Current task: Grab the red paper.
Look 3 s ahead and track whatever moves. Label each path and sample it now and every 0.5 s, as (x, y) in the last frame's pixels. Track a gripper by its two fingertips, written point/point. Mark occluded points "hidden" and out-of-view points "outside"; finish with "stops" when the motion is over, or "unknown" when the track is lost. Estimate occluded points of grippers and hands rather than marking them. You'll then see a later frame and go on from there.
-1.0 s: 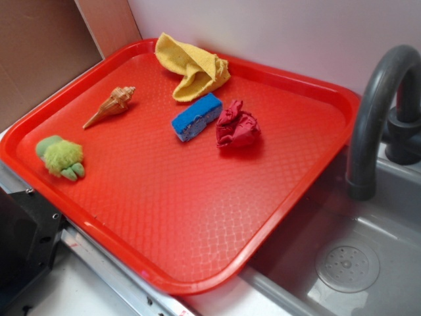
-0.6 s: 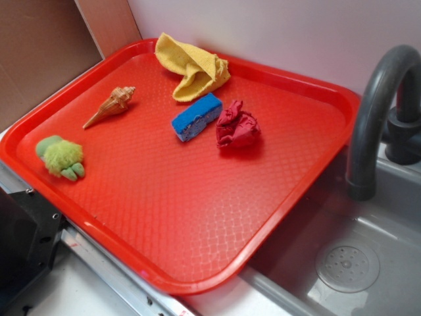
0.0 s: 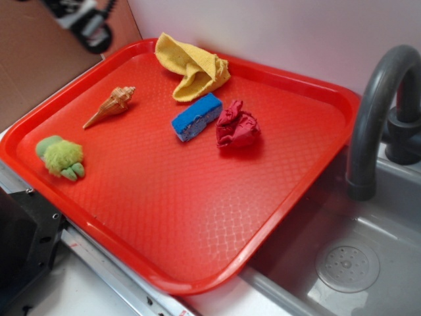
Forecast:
crumpled red paper: (237, 126) (237, 126) (237, 126) (241, 129) (238, 131) (217, 114) (182, 65)
robot's right gripper: (78, 13)/(106, 37) (185, 46)/(206, 74) (230, 90)/(248, 118) (244, 120)/(260, 150) (248, 132)/(262, 157) (228, 118)/(244, 137) (153, 36)/(179, 47)

